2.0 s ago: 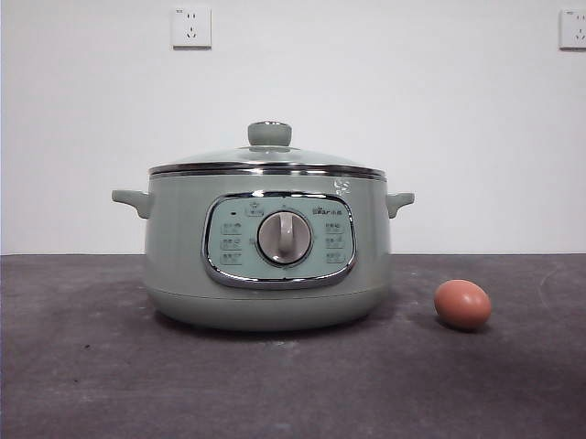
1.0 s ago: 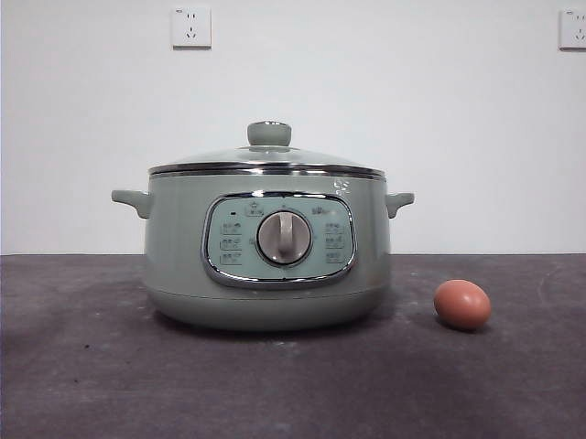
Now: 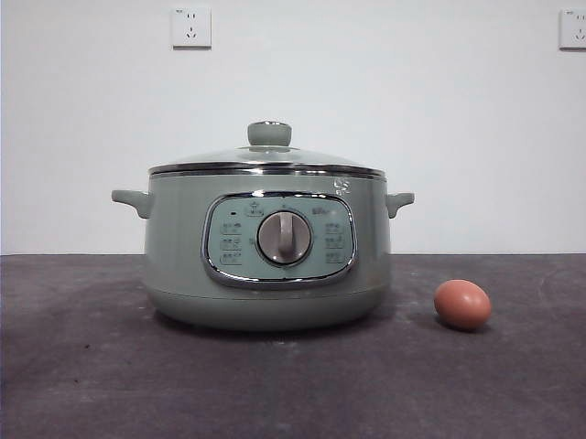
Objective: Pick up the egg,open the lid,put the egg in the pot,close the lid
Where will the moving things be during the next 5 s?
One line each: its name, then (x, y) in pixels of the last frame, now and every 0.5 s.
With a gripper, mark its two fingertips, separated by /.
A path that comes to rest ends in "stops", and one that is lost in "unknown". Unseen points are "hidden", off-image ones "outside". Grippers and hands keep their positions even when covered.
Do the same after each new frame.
brown egg: (462, 305) (462, 305) (462, 305) (463, 305) (480, 266) (533, 105) (574, 22) (581, 10) (579, 11) (575, 13) (403, 53)
glass pot lid with green knob: (267, 156) (267, 156) (267, 156) (267, 156) (267, 156) (267, 156) (267, 156) (267, 156) (264, 144) (258, 123) hidden
left gripper: outside outside outside outside outside (65, 41)/(114, 0) (198, 93)/(255, 64) (238, 140)/(300, 125) (241, 130)/(289, 122) (236, 101)/(278, 92) outside
right gripper: outside outside (451, 218)/(533, 231) (430, 295)/(501, 294) (451, 272)/(503, 263) (499, 110)/(563, 102) (547, 18)/(584, 14) (557, 4)/(584, 0) (553, 5)/(584, 0) (547, 6)/(584, 0) (375, 46)/(424, 61)

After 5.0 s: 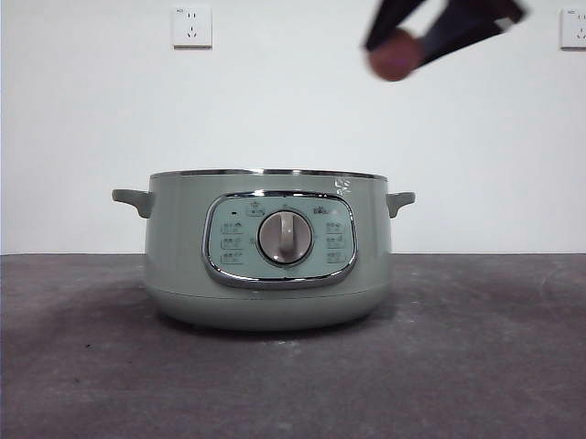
glass pot lid with green knob: hidden hidden hidden hidden (166, 25) (243, 106) (259, 151) (274, 153) (270, 156) stops
left gripper: outside outside outside outside outside (223, 79)/(270, 75) (243, 135)/(285, 131) (255, 139)/(298, 135) (251, 142)/(295, 138) (250, 143)/(294, 139) (236, 120)/(297, 107)
right gripper: (368, 48)/(418, 64) (258, 212)/(299, 212) (257, 256)/(308, 257) (251, 251)/(317, 252) outside outside outside outside outside outside outside

